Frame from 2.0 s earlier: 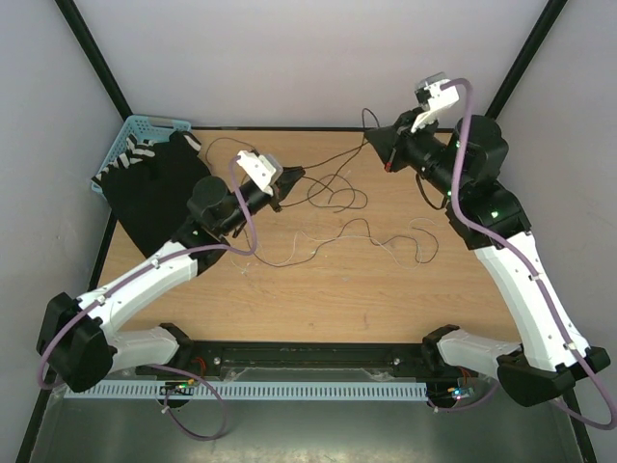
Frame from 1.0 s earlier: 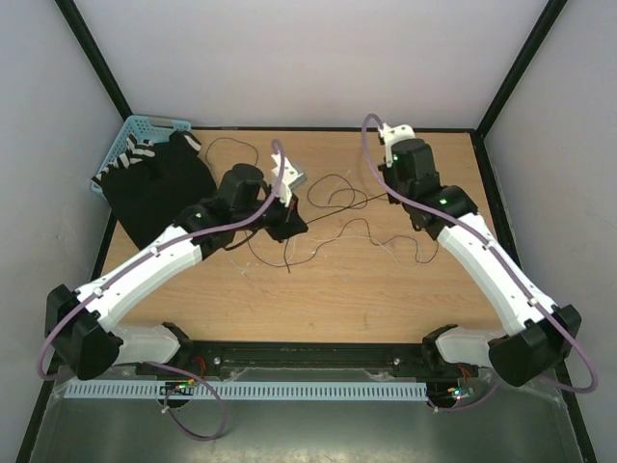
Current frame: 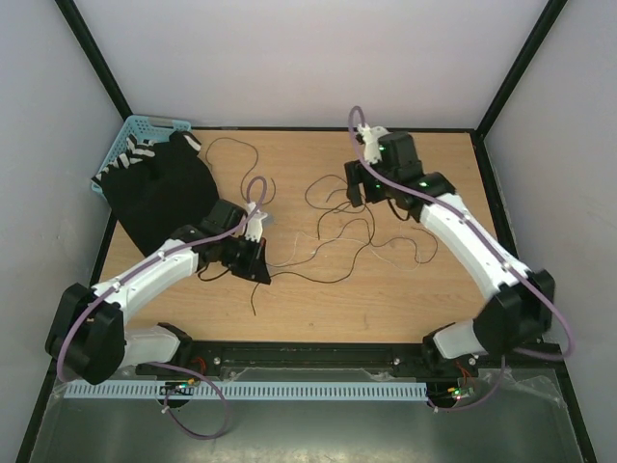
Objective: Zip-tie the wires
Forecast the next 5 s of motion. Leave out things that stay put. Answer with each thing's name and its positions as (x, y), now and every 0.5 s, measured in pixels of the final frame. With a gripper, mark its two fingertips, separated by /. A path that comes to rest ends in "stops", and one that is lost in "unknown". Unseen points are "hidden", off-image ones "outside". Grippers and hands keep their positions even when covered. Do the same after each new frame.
black wire: (330, 252) (330, 252) (330, 252) (326, 251) (325, 240) (326, 236) (323, 243) (324, 246) (327, 247) (328, 251) (328, 252)
robot's left gripper: (270, 280)/(270, 281) (268, 283)/(269, 283) (268, 283)/(268, 283) (267, 282)/(268, 282) (263, 274)/(263, 274) (244, 264)/(245, 264) (229, 264)/(229, 264) (225, 273)/(225, 273) (227, 268)/(228, 268) (223, 268)/(232, 266) (208, 263)/(233, 256)
robot's right gripper: (348, 195)/(372, 185) (320, 219)/(337, 213) (313, 227)/(327, 221) (318, 226)/(322, 224) (357, 187)/(357, 187) (455, 199)/(455, 199) (439, 222)/(439, 222) (433, 225)/(433, 225) (431, 233)/(431, 233) (421, 229)/(435, 231) (403, 193)/(425, 196)

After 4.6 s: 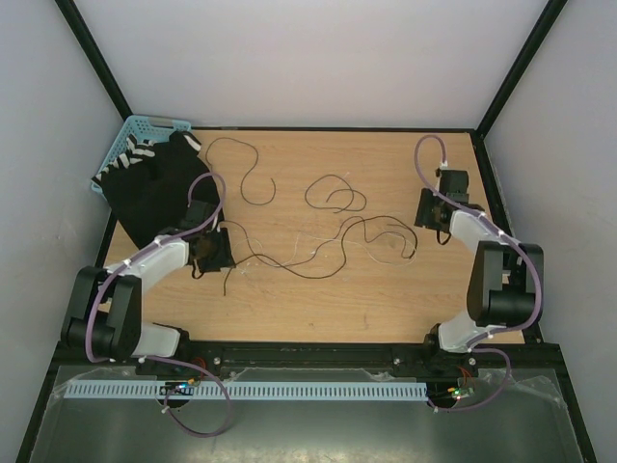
gray wire: (336, 195) (336, 195) (336, 195) (336, 195) (334, 196) (350, 181) (361, 144) (346, 185) (347, 214) (336, 209) (334, 207)
robot's left gripper: (219, 268)/(233, 265) (204, 253)/(233, 245) (209, 229)/(238, 227) (214, 230)/(241, 231) (214, 230)/(242, 231) (209, 204)/(237, 208) (221, 143)/(245, 154) (257, 129)/(267, 142) (324, 164)/(328, 173) (329, 157)/(329, 157) (328, 143)/(328, 143)
robot's right gripper: (419, 222)/(436, 225) (386, 186)/(408, 187) (360, 186)/(376, 186) (361, 196)/(371, 196) (365, 200)/(365, 200) (383, 153)/(383, 153) (392, 97)/(392, 97) (376, 124)/(376, 124) (367, 148)/(367, 148) (365, 160)/(383, 143) (358, 230)/(378, 220)

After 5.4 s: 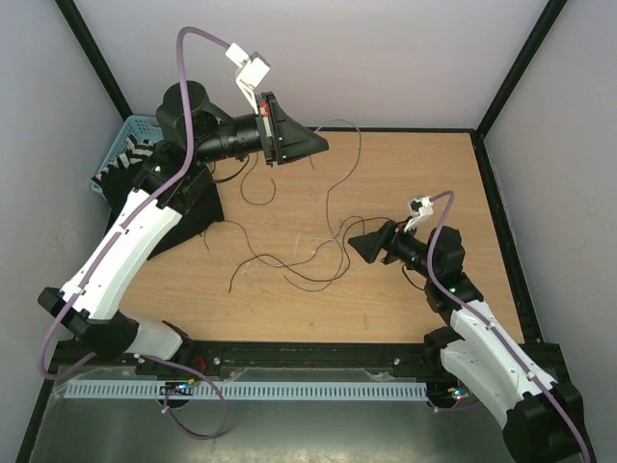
gray wire: (333, 205) (337, 188) (322, 182) (302, 179) (304, 215) (305, 231) (304, 238) (305, 244) (305, 245) (302, 247) (301, 252)
robot's left gripper: (327, 142)/(328, 142) (326, 142)/(326, 142) (322, 139)/(322, 140) (238, 162)/(238, 162) (230, 231)/(231, 231) (225, 253)/(226, 253) (224, 264)/(225, 264) (227, 271)/(227, 271) (228, 275)/(229, 275) (230, 272)/(231, 271) (229, 269)/(238, 264)
robot's right gripper: (349, 240)/(366, 235) (330, 251)/(346, 244) (338, 244)/(338, 244) (371, 204)/(371, 204) (387, 211)/(387, 211) (388, 222)/(388, 222) (384, 228)/(384, 228) (383, 240)/(383, 240) (382, 242)/(383, 242) (372, 245)/(387, 238) (360, 237)/(385, 225)

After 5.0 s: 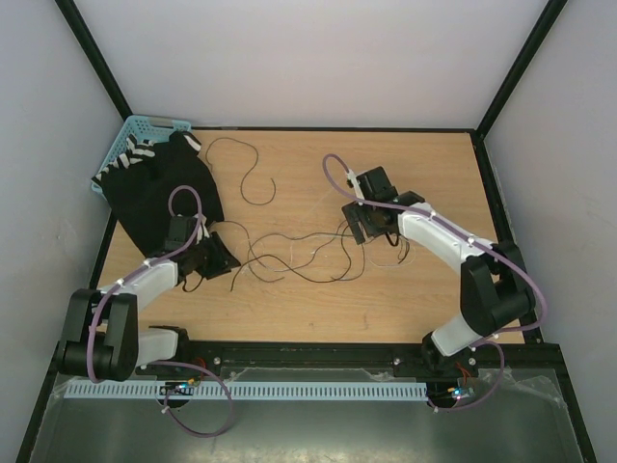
robot's left gripper: (229, 269)/(238, 263) (218, 269)/(236, 260) (208, 238)/(233, 230) (198, 231)/(227, 226) (201, 236)/(229, 231) (202, 238)/(230, 232) (202, 238)/(230, 233) (214, 227)/(240, 226) (220, 216)/(245, 214) stops
robot's right gripper: (360, 236)/(385, 224) (353, 225)/(380, 213) (327, 218)/(352, 207) (281, 181)/(305, 172) (268, 185)/(282, 178) (275, 187)/(281, 184) (281, 190)/(281, 190) (279, 141)/(279, 141) (276, 166)/(287, 159) (282, 178)/(294, 172) (278, 178)/(289, 173)

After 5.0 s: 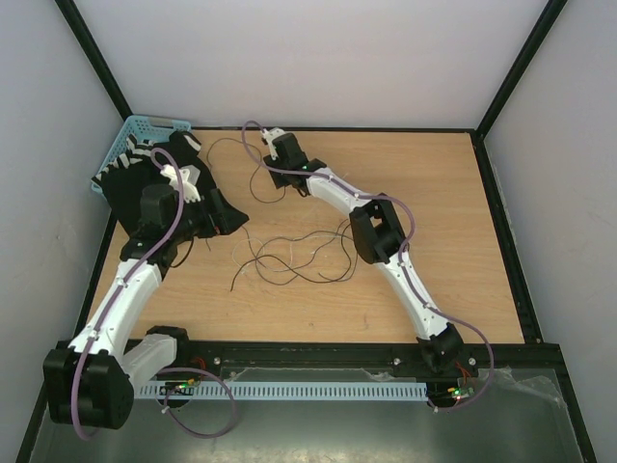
dark brown wire: (251, 170) (250, 170) (250, 165) (253, 161) (257, 167) (258, 171) (255, 168) (259, 159) (266, 167) (273, 174) (279, 177)
robot's left gripper: (221, 218)/(246, 216) (222, 219)/(247, 217) (229, 211)/(252, 212) (254, 195)/(277, 197) (262, 183)/(284, 189) (284, 183)/(285, 183) (279, 144)/(280, 144) (259, 82)/(259, 82) (268, 83)/(268, 83) (271, 90)/(271, 90) (287, 100)/(287, 100)
robot's right gripper: (278, 178)/(289, 173) (282, 175)/(282, 175) (281, 161)/(281, 161) (284, 151)/(284, 151) (284, 155)/(284, 155) (285, 146)/(286, 145) (323, 142)/(354, 132) (337, 198)/(363, 189) (311, 222)/(331, 202) (281, 223)/(300, 203) (273, 207)/(281, 198)

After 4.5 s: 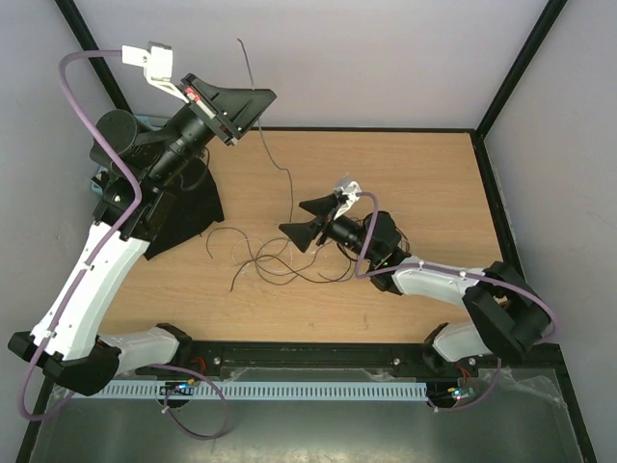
dark brown wire: (274, 175) (280, 177) (285, 180) (304, 228) (312, 240) (314, 246) (311, 250) (309, 252) (307, 252) stops
robot's left gripper: (272, 91)/(272, 91) (287, 100)/(287, 100) (232, 123)/(232, 124) (242, 226)/(242, 226) (246, 239)/(247, 239) (247, 247)/(247, 247) (246, 258)/(246, 258) (245, 264)/(245, 264) (244, 264)/(245, 263) (234, 265)/(247, 260) (208, 250)/(235, 240)
robot's right gripper: (281, 223)/(300, 203) (273, 206)/(280, 199) (325, 200)/(325, 200) (376, 231)/(376, 231) (390, 221)/(390, 221) (386, 236)/(386, 236) (383, 237)/(387, 233) (370, 237)/(385, 220) (356, 219)/(379, 200) (349, 191)/(377, 178) (345, 170)/(368, 168)

